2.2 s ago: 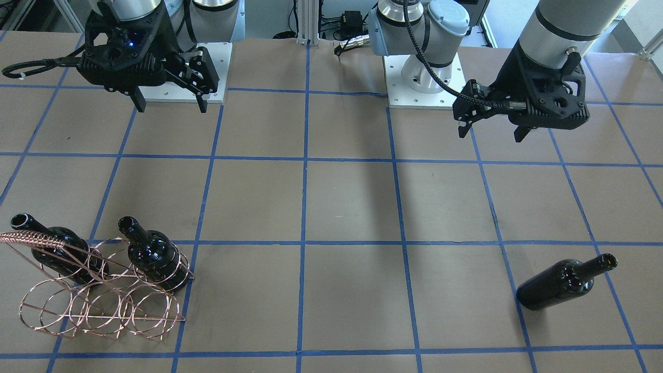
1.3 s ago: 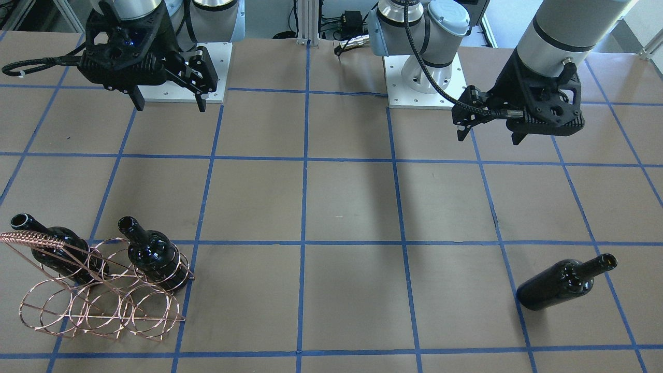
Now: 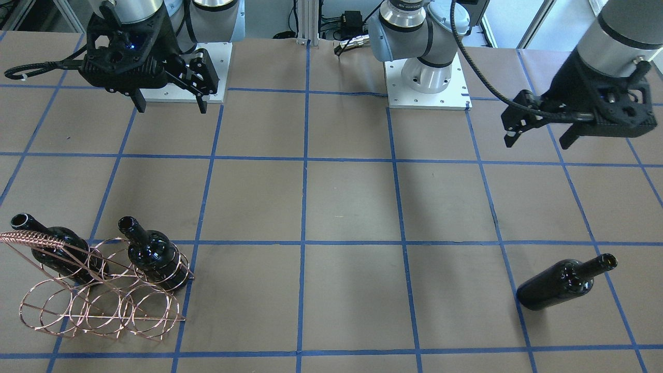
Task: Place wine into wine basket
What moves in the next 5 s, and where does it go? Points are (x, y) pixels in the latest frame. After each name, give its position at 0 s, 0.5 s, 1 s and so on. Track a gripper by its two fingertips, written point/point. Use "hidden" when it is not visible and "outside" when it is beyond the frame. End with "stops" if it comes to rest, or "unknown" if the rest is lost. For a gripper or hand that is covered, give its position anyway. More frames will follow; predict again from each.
dark wine bottle: (561, 283) (561, 283) (561, 283) (561, 283) (561, 283) (561, 283) (561, 283) (559, 279) (556, 274) (516, 261) (449, 242)
robot's left gripper: (576, 152)/(525, 152) (621, 202)/(569, 204) (636, 255)/(588, 257) (635, 270)/(588, 273) (622, 273)/(578, 275) (613, 272)/(576, 273) (608, 271)/(579, 272) (597, 267)/(582, 268) (597, 259)/(581, 259) (564, 247)/(547, 248) (477, 221)/(460, 222)

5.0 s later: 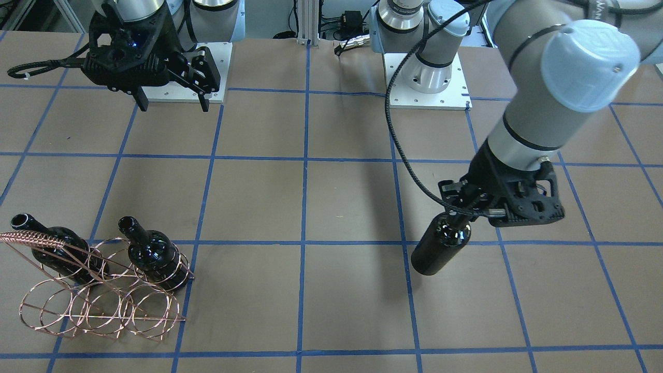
dark wine bottle: (443, 240) (408, 220) (373, 200) (338, 180) (331, 177) (327, 176) stops
robot's left gripper: (469, 218)/(453, 219) (403, 189)/(387, 190) (362, 167)/(347, 168) (348, 160)/(333, 160) (340, 157)/(326, 157) (337, 157)/(322, 157) (336, 157)/(320, 157) (340, 153)/(315, 153) (379, 143)/(331, 144) (464, 154)/(415, 158) (518, 159)/(472, 165)
robot's right gripper: (204, 112)/(147, 111) (204, 112)/(147, 110) (204, 111)/(147, 110) (203, 111)/(147, 110) (204, 112)/(147, 110) (204, 112)/(147, 110) (204, 112)/(147, 110) (204, 112)/(148, 111) (202, 115)/(146, 114) (217, 130)/(163, 129) (294, 137)/(245, 135)

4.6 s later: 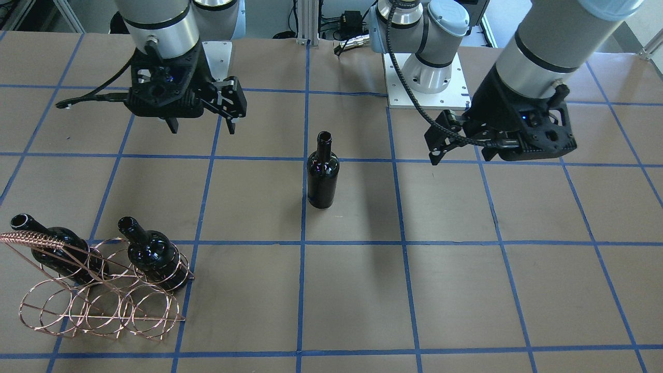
dark wine bottle: (322, 175) (322, 175) (322, 175) (322, 175) (320, 175) (289, 174) (258, 173) (212, 181) (153, 194) (94, 208) (81, 224)
robot's left gripper: (480, 157)/(432, 161) (519, 155)/(473, 162) (506, 143)/(462, 149) (503, 143)/(458, 146) (505, 143)/(459, 146) (506, 144)/(461, 147) (507, 141)/(461, 144) (487, 132)/(438, 132) (476, 130)/(425, 127) stops
robot's right gripper: (230, 133)/(177, 132) (312, 138)/(265, 135) (348, 149)/(304, 146) (346, 154)/(305, 152) (332, 157)/(315, 157) (328, 155)/(313, 154) (284, 149)/(268, 149) (187, 151)/(169, 151) (100, 152)/(79, 151) (60, 176)/(36, 177) (55, 205)/(31, 206)

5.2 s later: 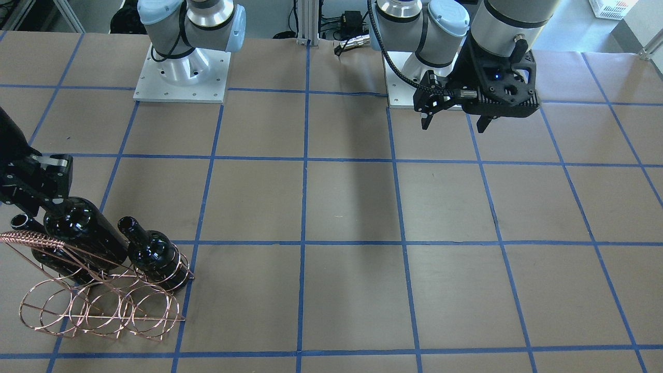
dark wine bottle: (82, 230) (87, 235) (92, 241) (96, 245) (100, 248) stops
robot's right gripper: (56, 211)/(32, 213) (56, 221)/(33, 223) (61, 225)/(38, 227) (78, 235)/(57, 237) (95, 243)/(75, 245) (93, 241)/(79, 242) (93, 200)/(46, 204) (128, 114)/(84, 114) (189, 102)/(133, 100) (187, 122)/(128, 121) (184, 122)/(125, 120)

